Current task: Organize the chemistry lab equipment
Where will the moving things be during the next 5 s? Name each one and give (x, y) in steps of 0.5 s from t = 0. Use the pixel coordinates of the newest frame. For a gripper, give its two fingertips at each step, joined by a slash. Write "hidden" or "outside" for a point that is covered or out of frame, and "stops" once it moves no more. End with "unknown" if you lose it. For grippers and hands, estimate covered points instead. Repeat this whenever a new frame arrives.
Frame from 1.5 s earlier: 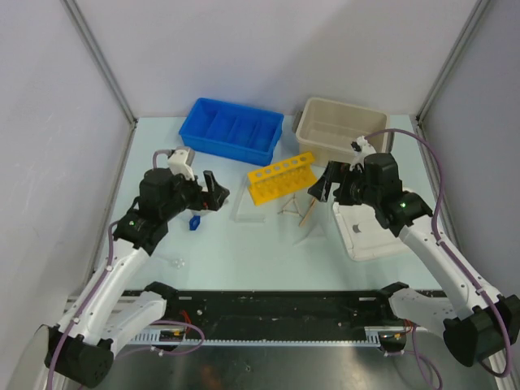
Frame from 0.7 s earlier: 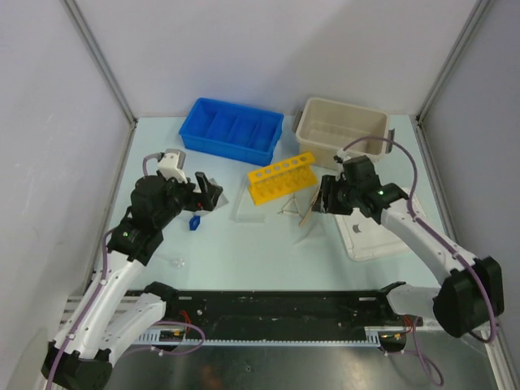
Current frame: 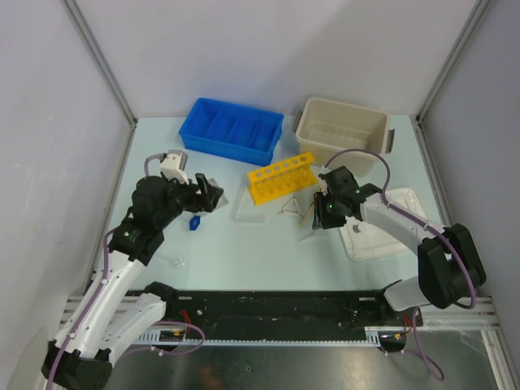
clear plastic funnel: (313, 234) (313, 231) (312, 229) (302, 228) (283, 230) (280, 230) (280, 230) (271, 183) (267, 110) (269, 120) (264, 142)
robot's left gripper: (200, 186)/(221, 189) (202, 186)/(223, 190) (207, 188)/(226, 191) (232, 199)/(246, 206) (270, 219)/(277, 231) (270, 234)/(275, 244) (270, 238)/(271, 238) (267, 190)/(267, 190) (261, 123)/(261, 123) (262, 134)/(263, 134) (261, 141)/(269, 141)
robot's right gripper: (314, 227)/(323, 227) (321, 221)/(330, 221) (323, 230)/(330, 230) (310, 227)/(310, 227) (283, 233)/(283, 233) (287, 231)/(287, 231) (288, 229)/(288, 229) (299, 217)/(318, 200) (305, 220)/(327, 210) (308, 220)/(331, 212) (311, 218)/(335, 212)

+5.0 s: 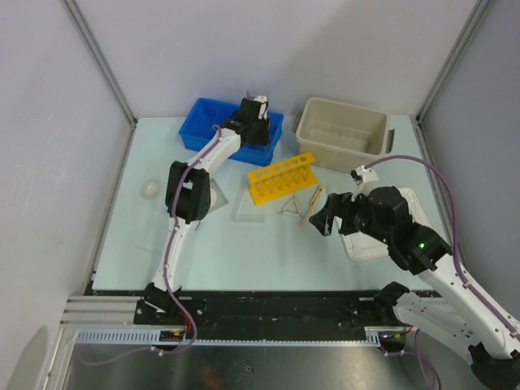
robot's left gripper: (261, 141)/(269, 142) (249, 133)/(259, 133) (220, 190)/(231, 190) (170, 207)/(185, 193) (173, 214)/(183, 199) (176, 222)/(183, 208) (178, 228)/(185, 215) (179, 229)/(184, 220) (173, 219)/(177, 212) (175, 227)/(180, 218) (178, 231)/(182, 224)
robot's right gripper: (311, 218)/(335, 212) (316, 215)/(343, 215) (316, 221)/(342, 223) (309, 222)/(333, 224) stops

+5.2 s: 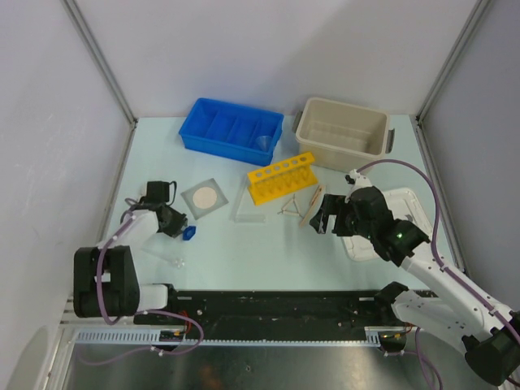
graduated cylinder with blue base: (177, 225) (183, 212) (204, 151) (230, 119) (247, 108) (250, 117) (250, 122) (250, 127) (248, 131) (246, 135) (245, 137)
robot's left gripper: (181, 230)/(184, 226) (184, 219)/(188, 216) (206, 162)/(211, 161) (233, 122)/(238, 123) (246, 120)/(250, 121) (246, 127)/(250, 128) (242, 133)/(248, 135) (242, 141)/(247, 142) (240, 141)/(244, 142) (238, 143)/(243, 144) (236, 142)/(243, 143)

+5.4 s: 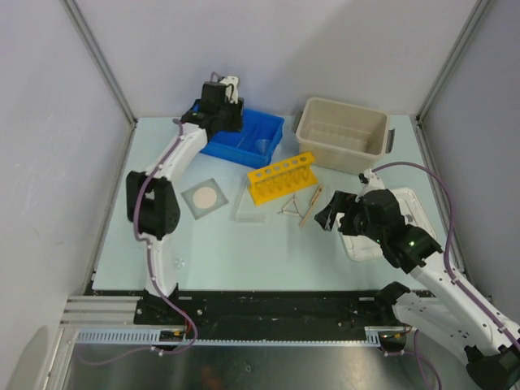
glass tube with bulb end: (165, 258) (165, 258) (165, 258) (165, 258) (165, 258) (165, 258) (165, 258) (165, 258) (165, 257) (165, 256) (171, 234)
robot's left gripper: (232, 123)/(243, 125) (191, 147)/(216, 140) (193, 185)/(215, 179) (179, 211)/(197, 198) (155, 223)/(169, 204) (154, 249)/(165, 227) (163, 267)/(171, 245) (169, 274)/(177, 253) (176, 274)/(182, 257) (175, 268)/(179, 259) (175, 243)/(181, 236)

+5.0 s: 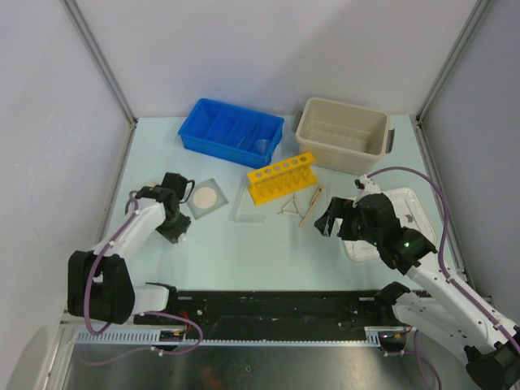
glass tube with bulb end: (171, 232) (188, 214) (199, 202) hidden hidden hidden hidden hidden hidden hidden hidden
robot's left gripper: (176, 240)/(182, 233) (186, 217)/(194, 213) (195, 202)/(204, 201) (209, 175)/(217, 175) (216, 139)/(224, 140) (219, 123)/(226, 125) (217, 131)/(224, 133) (214, 134)/(223, 137) (214, 136)/(222, 139) (214, 128)/(222, 131) (215, 129)/(223, 131)

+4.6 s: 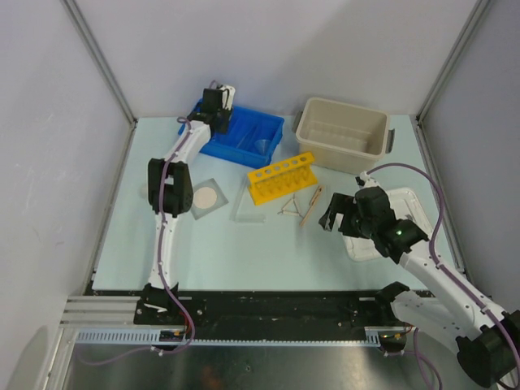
robot's left gripper: (214, 125)/(223, 128) (216, 130)/(223, 132) (216, 137)/(221, 139) (210, 120)/(229, 126) (202, 108)/(229, 112) (208, 184)/(230, 187) (207, 198)/(229, 201) stops
robot's right gripper: (321, 221)/(346, 226) (320, 219)/(345, 225) (321, 219)/(346, 224) (322, 218)/(346, 223) (320, 219)/(343, 224) (319, 219)/(342, 226) (334, 208)/(349, 216) (337, 193)/(348, 198) (330, 188)/(340, 190) (327, 194)/(336, 195) (325, 194)/(329, 194)

